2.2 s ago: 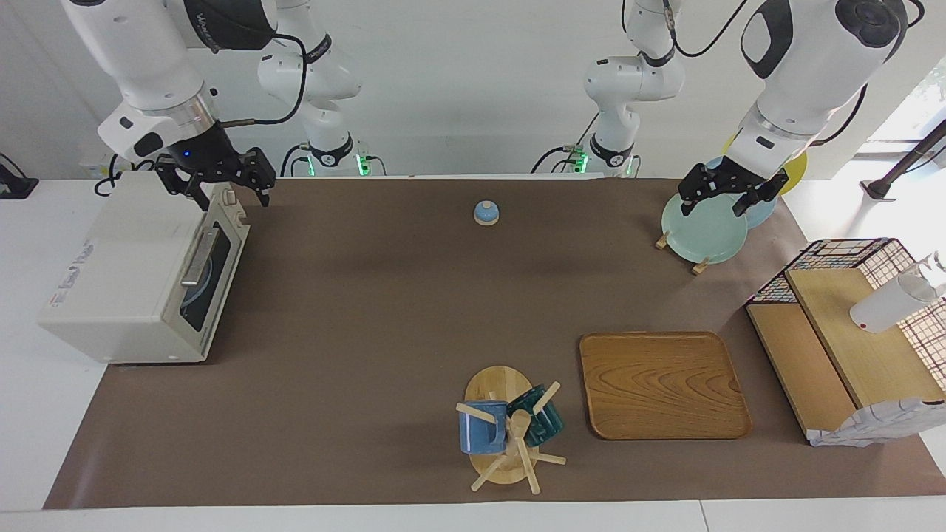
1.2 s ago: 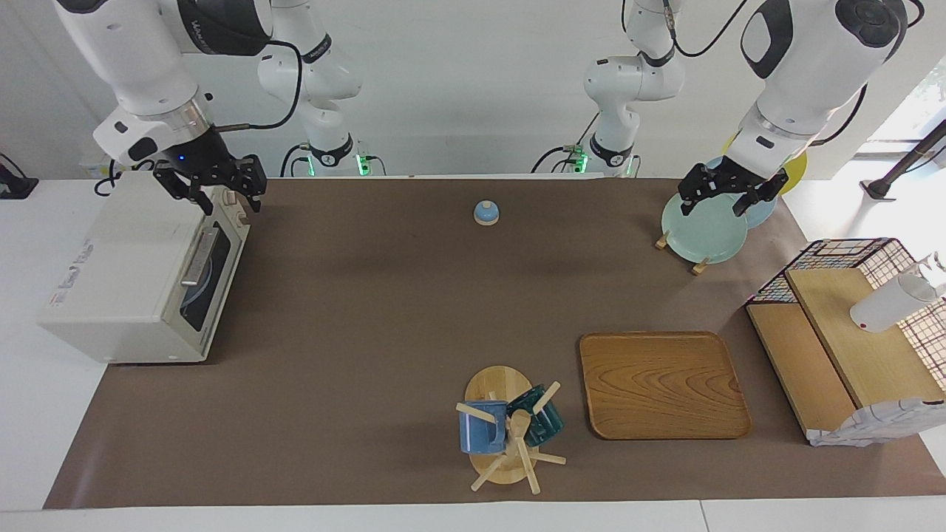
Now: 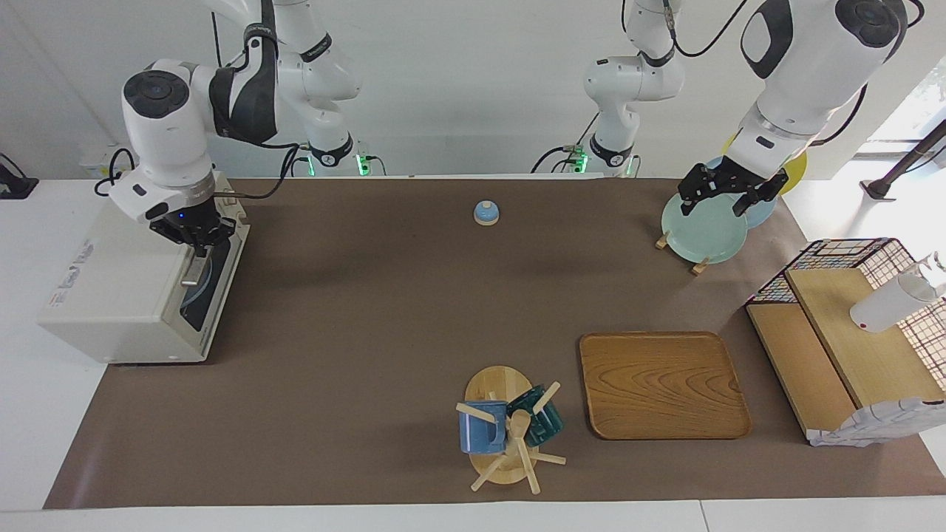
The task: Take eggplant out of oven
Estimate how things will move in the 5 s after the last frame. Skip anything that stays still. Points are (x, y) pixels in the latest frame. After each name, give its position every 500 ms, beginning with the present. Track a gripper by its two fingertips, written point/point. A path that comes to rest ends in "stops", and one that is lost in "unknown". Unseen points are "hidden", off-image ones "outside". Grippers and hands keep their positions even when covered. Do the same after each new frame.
toaster oven door: (213, 275) (213, 275) (225, 281) (239, 289) (256, 297) stops
dark purple eggplant: hidden hidden hidden (192, 275) (208, 276) (214, 276) stops
robot's left gripper: (686, 213)/(734, 212) (686, 213)/(734, 212) (686, 213)/(734, 212) (686, 213)/(734, 212) (684, 213)/(732, 213) (655, 235)/(700, 236) (630, 264)/(673, 266) stops
robot's right gripper: (201, 254)/(202, 254) (201, 257)/(202, 257) (214, 261)/(215, 261) (279, 286)/(279, 286) (299, 303)/(299, 303) (320, 291)/(325, 291) (256, 281)/(277, 281) (260, 284)/(279, 284) (256, 284)/(275, 283) (255, 282)/(274, 280) (249, 279)/(268, 277)

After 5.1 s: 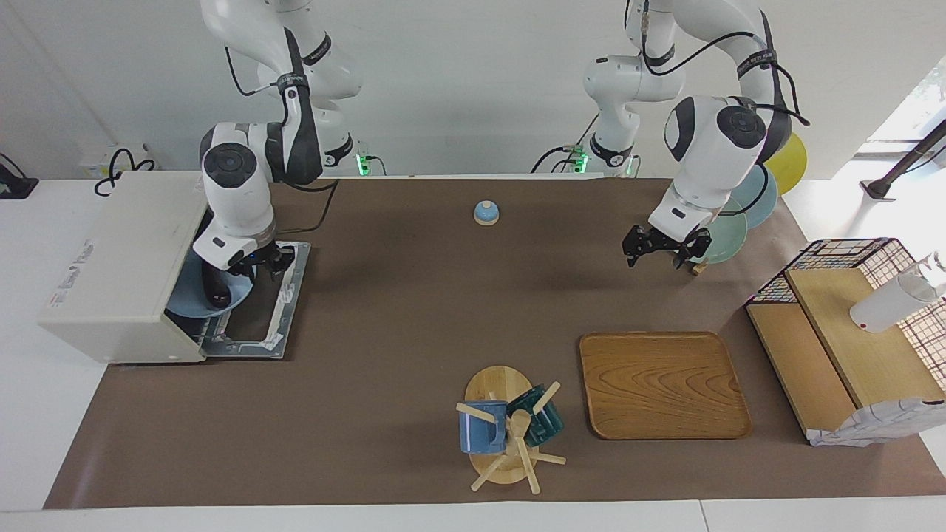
light blue plate: (210, 282) (210, 282) (214, 283) (300, 265) (417, 260) (481, 268) (491, 273) stops
dark purple eggplant: (217, 276) (217, 276) (221, 276) (287, 264) (401, 259) (468, 264) (479, 269) stops
robot's left gripper: (631, 265)/(673, 266) (632, 265)/(674, 266) (632, 266)/(674, 266) (633, 267)/(675, 267) (648, 274)/(691, 273) (659, 278)/(701, 276) (657, 278)/(700, 277) (613, 276)/(654, 276) (487, 265)/(526, 270) (462, 272)/(499, 278) (462, 273)/(495, 279)
robot's right gripper: (245, 278)/(265, 277) (242, 279)/(258, 278) (256, 279)/(257, 279) (335, 259)/(337, 259) (468, 244)/(469, 244) (522, 270)/(523, 270) (519, 263)/(539, 265) (411, 278)/(411, 278) (344, 289)/(345, 290) (312, 299)/(312, 299) (304, 300)/(305, 300)

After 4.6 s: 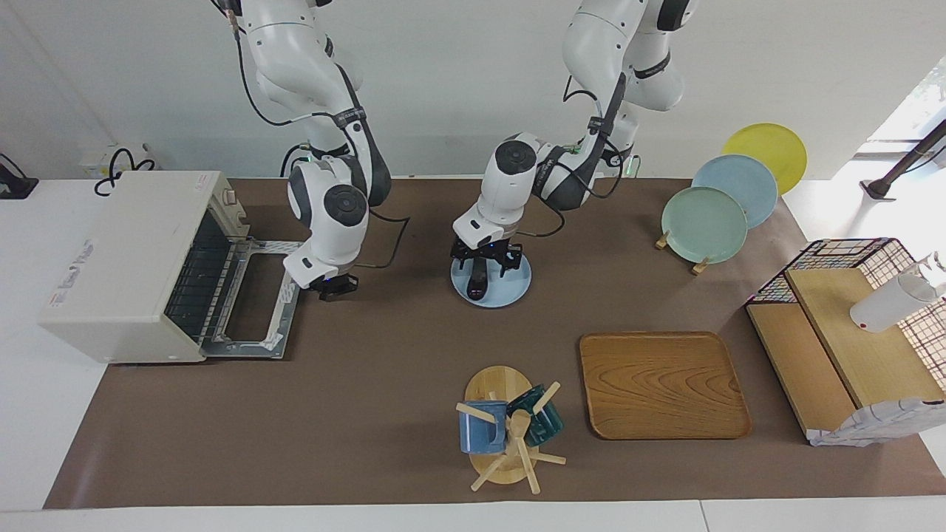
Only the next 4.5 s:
toaster oven door: (259, 299) (259, 299) (253, 294) (239, 287) (225, 281) (213, 275) stops
dark purple eggplant: (479, 269) (479, 269) (492, 272) (554, 303) (617, 335) (671, 364) (672, 372) stops
robot's left gripper: (463, 272)/(499, 279) (465, 275)/(493, 280) (479, 278)/(494, 280) (553, 293)/(569, 293) (646, 336)/(661, 335) (657, 368)/(672, 366) (661, 374)/(676, 373) (657, 375)/(683, 374) (695, 307)/(740, 306) (717, 209)/(764, 207)
robot's right gripper: (309, 300)/(309, 300) (303, 300)/(303, 301) (295, 297)/(295, 297) (241, 266)/(241, 266) (214, 255)/(215, 255) (220, 229)/(221, 229) (224, 215)/(252, 214) (217, 212)/(269, 208) stops

